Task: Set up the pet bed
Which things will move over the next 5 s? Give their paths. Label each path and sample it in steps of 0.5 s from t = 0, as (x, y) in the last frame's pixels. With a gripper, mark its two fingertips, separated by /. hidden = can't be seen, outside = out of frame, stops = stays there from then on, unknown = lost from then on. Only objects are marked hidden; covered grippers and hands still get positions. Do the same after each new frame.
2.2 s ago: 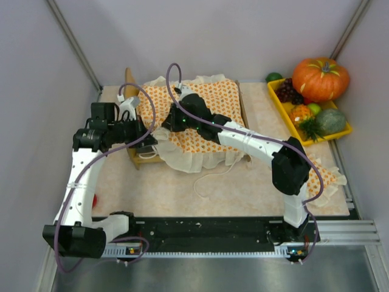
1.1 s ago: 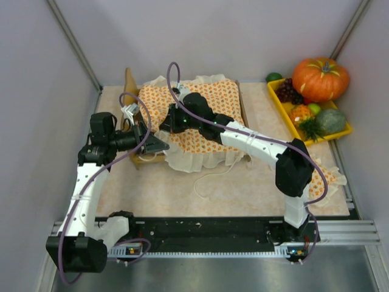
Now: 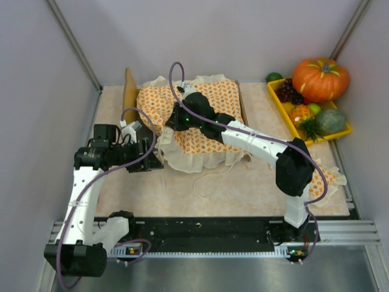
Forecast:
robot's left gripper: (152, 168)/(163, 166) (136, 161)/(152, 159) (143, 161)/(158, 162) (144, 156)/(158, 158) (147, 157)/(157, 160) (150, 157)/(153, 157) (153, 147)/(153, 147) (158, 136)/(158, 136) (167, 139)/(167, 139) (164, 138)/(164, 138) (159, 140)/(159, 140)

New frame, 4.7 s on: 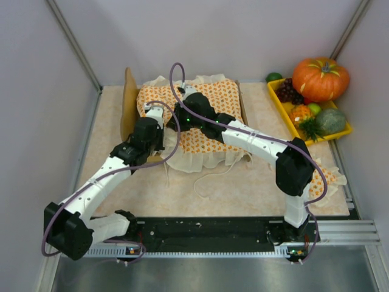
robot's left gripper: (160, 138)/(160, 138) (158, 136)/(158, 136) (155, 130)/(155, 130) (153, 131)/(153, 131) (156, 132)/(156, 132) (156, 121)/(156, 121) (159, 134)/(159, 134) (168, 134)/(168, 134) (155, 133)/(155, 133) (153, 138)/(161, 138) (144, 139)/(161, 140)

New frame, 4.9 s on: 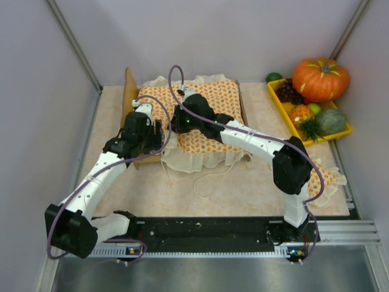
robot's left gripper: (144, 138)/(160, 139) (154, 149)/(166, 151) (156, 151)/(164, 153) (159, 151)/(159, 151) (157, 148)/(157, 148) (159, 142)/(159, 142) (163, 150)/(163, 150) (172, 152)/(172, 152) (165, 133)/(165, 133) (164, 144)/(164, 144) (166, 148)/(166, 148)

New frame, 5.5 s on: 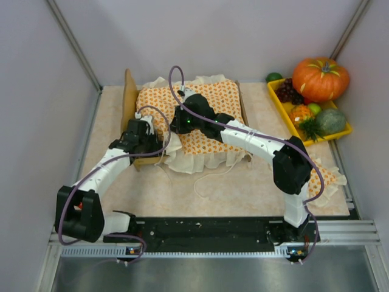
orange patterned mattress with white ruffle: (193, 122) (192, 123) (191, 124) (190, 124) (190, 120) (190, 112) stops
wooden pet bed frame: (185, 122) (185, 122) (185, 122) (185, 122) (184, 118) (185, 110) stops
robot's left gripper: (154, 152)/(160, 152) (143, 147)/(156, 146) (122, 145)/(141, 140) (120, 153)/(140, 146) (122, 152)/(143, 145) (125, 149)/(144, 143) (125, 147)/(144, 141) (120, 148)/(140, 142) (118, 150)/(139, 144) stops
robot's right gripper: (169, 129)/(169, 129) (166, 132)/(167, 132) (154, 147)/(157, 146) (177, 174)/(182, 171) (170, 159)/(175, 157) (169, 149)/(176, 147) (166, 164)/(172, 162) (157, 162)/(161, 161) (158, 162)/(163, 161) (159, 160)/(160, 160) (173, 175)/(173, 175)

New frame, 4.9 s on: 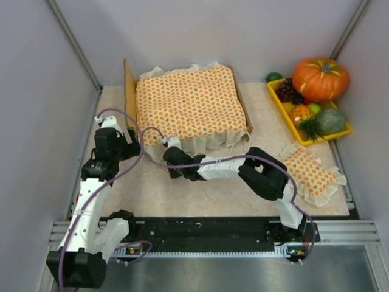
robot's left gripper: (118, 151)/(139, 145) (118, 151)/(139, 145) (128, 157)/(146, 151) (127, 159)/(145, 151) (122, 162)/(140, 153) (125, 160)/(141, 151) (133, 171)/(146, 161) (131, 169)/(144, 160) (130, 168)/(142, 159) (133, 167)/(145, 159) (140, 168)/(147, 162)
robot's right gripper: (170, 171)/(170, 171) (178, 197)/(178, 197) (173, 198)/(173, 198) (159, 197)/(159, 197) (155, 197)/(160, 194) (167, 183)/(174, 179) (170, 179)/(176, 176) (166, 182)/(172, 179) (171, 179)/(171, 179) stops

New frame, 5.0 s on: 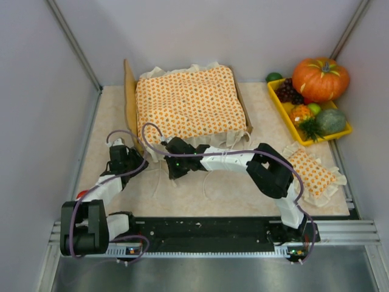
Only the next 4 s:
robot's left gripper: (140, 168)/(147, 162) (143, 165)/(143, 165) (146, 166)/(146, 166) (146, 167)/(146, 167) (148, 170)/(148, 170) (147, 172)/(148, 171) (132, 174)/(140, 167) (136, 171)/(142, 166) (142, 171)/(145, 169)
robot's right gripper: (170, 178)/(170, 178) (168, 179)/(168, 179) (155, 163)/(155, 163) (155, 166)/(155, 166) (150, 160)/(150, 160) (148, 166)/(148, 166) (153, 166)/(153, 166) stops

